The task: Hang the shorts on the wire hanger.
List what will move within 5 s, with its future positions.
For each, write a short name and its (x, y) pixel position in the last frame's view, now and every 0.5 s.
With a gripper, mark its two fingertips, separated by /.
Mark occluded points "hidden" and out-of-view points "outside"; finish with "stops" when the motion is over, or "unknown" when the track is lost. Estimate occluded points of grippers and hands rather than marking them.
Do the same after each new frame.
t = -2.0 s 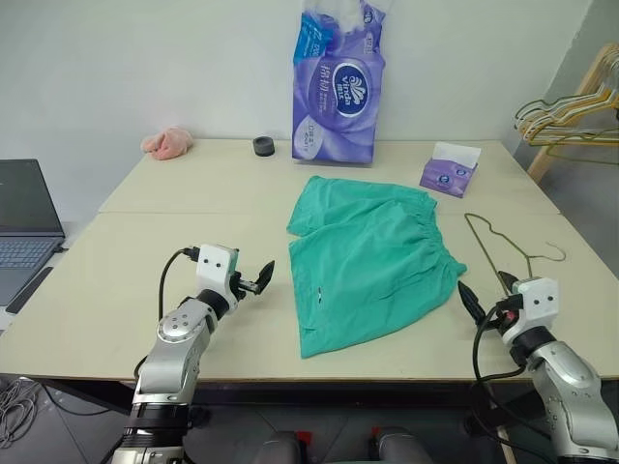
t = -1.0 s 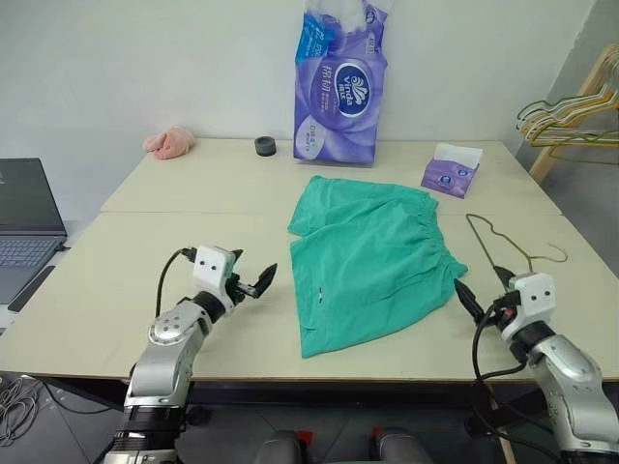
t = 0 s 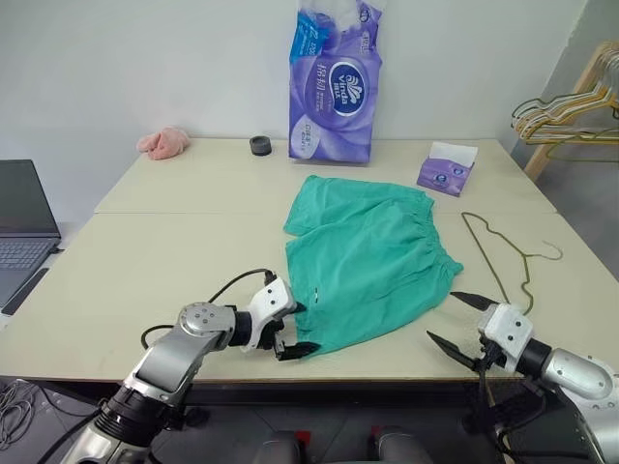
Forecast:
green shorts: (364, 257) (364, 256) (367, 249) (360, 244) (349, 248) (344, 272) (346, 294) (348, 317) (349, 323) stops
olive green wire hanger: (508, 258) (508, 258) (508, 258) (499, 253) (493, 250) stops
left gripper: (307, 308)/(321, 346) (310, 323)/(316, 343) (314, 298)/(318, 304) (308, 282)/(310, 286) (281, 312)/(282, 316) (262, 361)/(263, 365) (254, 390)/(255, 395) (246, 419)/(247, 424) (251, 417)/(251, 429) (274, 372)/(271, 406) (304, 298)/(308, 341)
right gripper: (427, 331)/(450, 293) (423, 339)/(441, 296) (430, 306)/(444, 266) (427, 283)/(432, 257) (417, 279)/(417, 272) (419, 312)/(418, 309) (427, 347)/(427, 343) (436, 382)/(435, 378) (440, 387)/(439, 374) (439, 366)/(435, 324) (439, 307)/(440, 260)

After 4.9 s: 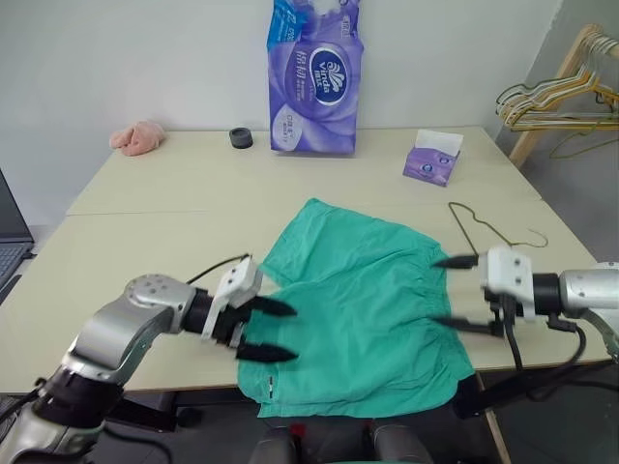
green shorts: (352, 321) (352, 321) (346, 322) (346, 322) (346, 322) (341, 323) stops
olive green wire hanger: (494, 248) (492, 246) (487, 245) (473, 247) (485, 240) (464, 213) (383, 196) (351, 204) (336, 205) (335, 208) (336, 220)
left gripper: (297, 313)/(299, 357) (334, 238)/(343, 279) (343, 236)/(347, 281) (341, 238)/(343, 283) (323, 226)/(331, 265) (296, 201)/(310, 231) (273, 192)/(287, 215) (282, 219)/(292, 248) (288, 240)/(294, 261) (289, 252)/(292, 261) (288, 259)/(290, 267)
right gripper: (428, 318)/(431, 265) (481, 263)/(476, 243) (494, 291)/(492, 280) (500, 288)/(499, 282) (518, 284)/(518, 280) (509, 248)/(510, 243) (453, 188)/(454, 182) (419, 187)/(420, 181) (403, 185)/(404, 180) (403, 195)/(405, 184) (407, 222)/(411, 196)

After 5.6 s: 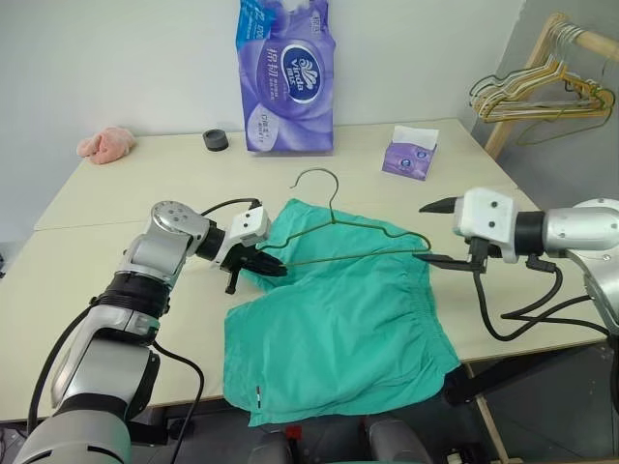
green shorts: (339, 325) (337, 325) (335, 325) (334, 325) (336, 325) (337, 325) (331, 324) (329, 324) (329, 324) (332, 315) (334, 306)
olive green wire hanger: (338, 235) (340, 242) (341, 246) (343, 250) (378, 252) (452, 264) (506, 311) (484, 309) (457, 295) (440, 252) (419, 223)
left gripper: (285, 267)/(287, 274) (287, 268)/(289, 275) (288, 269)/(290, 276) (291, 264)/(293, 273) (281, 230)/(285, 246) (277, 208)/(284, 222) (310, 236)/(316, 249) (313, 239)/(318, 252) (310, 238)/(315, 251) (307, 215)/(314, 228) (300, 171)/(309, 192)
right gripper: (412, 254)/(419, 210) (404, 268)/(406, 237) (400, 268)/(401, 253) (399, 270)/(400, 265) (429, 283)/(431, 279) (483, 322)/(485, 318) (515, 389)/(516, 385) (494, 388)/(496, 384) (467, 368)/(469, 364) (446, 321)/(448, 317) (440, 277)/(442, 273)

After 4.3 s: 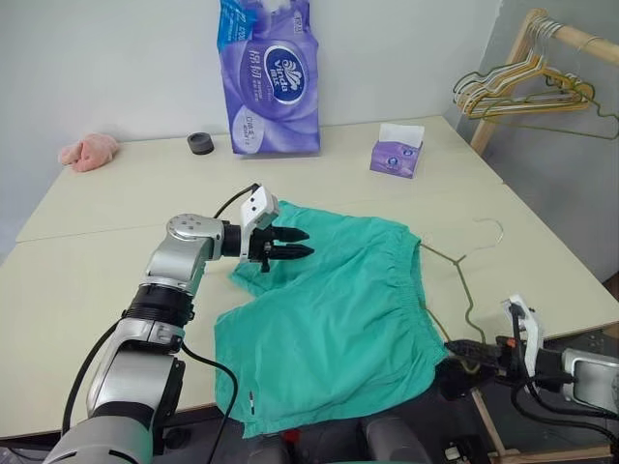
green shorts: (328, 321) (339, 305) (328, 306) (323, 312) (321, 314) stops
olive green wire hanger: (440, 274) (440, 219) (387, 227) (366, 234) (355, 237) (350, 237) (350, 239) (350, 242) (349, 238) (345, 235) (341, 232)
left gripper: (309, 236)/(314, 250) (304, 183)/(312, 194) (294, 155)/(304, 189) (320, 184)/(320, 223) (321, 213)/(321, 242) (308, 243)/(313, 251) (310, 247)/(314, 252) (311, 249)/(314, 254) (309, 246)/(312, 250) (306, 245)/(309, 249) (303, 245)/(306, 248)
right gripper: (444, 346)/(446, 342) (449, 282)/(451, 278) (427, 270)/(429, 266) (418, 269)/(420, 265) (413, 267)/(415, 263) (411, 263)/(413, 259) (412, 266)/(415, 257) (414, 269)/(416, 255) (418, 281)/(427, 261) (403, 293)/(419, 279) (396, 300)/(411, 294)

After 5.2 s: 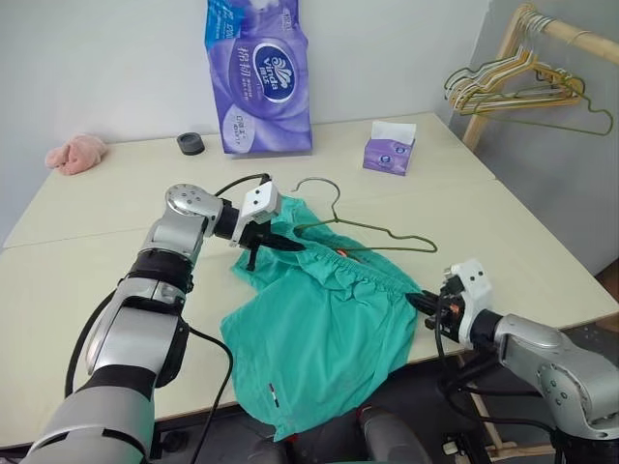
green shorts: (318, 313) (350, 309) (351, 309) (358, 310) (372, 309) (375, 305) (362, 303) (356, 302) (358, 303) (360, 305) (364, 308)
olive green wire hanger: (341, 232) (348, 229) (346, 232) (347, 234) (346, 237) (343, 240) (339, 250) (343, 254) (351, 253) (357, 258) (363, 265)
left gripper: (303, 245)/(306, 248) (303, 246)/(305, 249) (302, 246)/(305, 250) (303, 247)/(305, 251) (304, 250)/(307, 253) (297, 250)/(300, 254) (289, 253)/(291, 257) (293, 249)/(295, 253) (298, 243)/(301, 247) (304, 245)/(307, 248) (306, 246)/(309, 250)
right gripper: (405, 296)/(409, 293) (442, 261)/(447, 258) (444, 267)/(449, 264) (456, 270)/(462, 265) (471, 265)/(477, 258) (453, 245)/(457, 236) (399, 240)/(402, 232) (365, 258)/(371, 232) (382, 287)/(397, 238) (454, 323)/(474, 283) (432, 304)/(447, 264)

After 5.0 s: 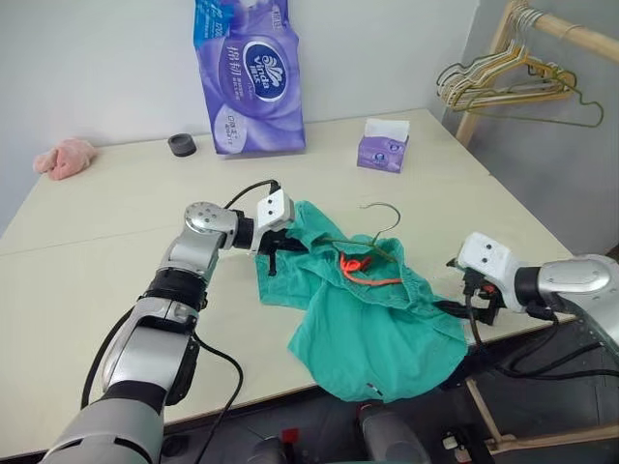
green shorts: (364, 308) (365, 308) (364, 307) (362, 304) (360, 304) (360, 301) (367, 294) (386, 285) (415, 273) (459, 264) (511, 246)
olive green wire hanger: (363, 265) (363, 265) (365, 261) (366, 253) (363, 255) (363, 249) (374, 235) (408, 223) (457, 206) (515, 192) (569, 174)
left gripper: (306, 246)/(309, 250) (303, 247)/(306, 251) (303, 243)/(306, 247) (301, 231)/(303, 236) (299, 236)/(302, 241) (296, 229)/(303, 243) (283, 213)/(295, 238) (279, 201)/(288, 224) (319, 200)/(324, 225) (362, 194)/(369, 221) (413, 177)/(424, 207)
right gripper: (432, 304)/(447, 264) (400, 319)/(419, 279) (409, 305)/(423, 274) (394, 296)/(413, 266) (394, 296)/(408, 274) (406, 284)/(411, 275) (422, 272)/(426, 266) (448, 266)/(451, 260) (474, 261)/(478, 257) (499, 262)/(504, 258) outside

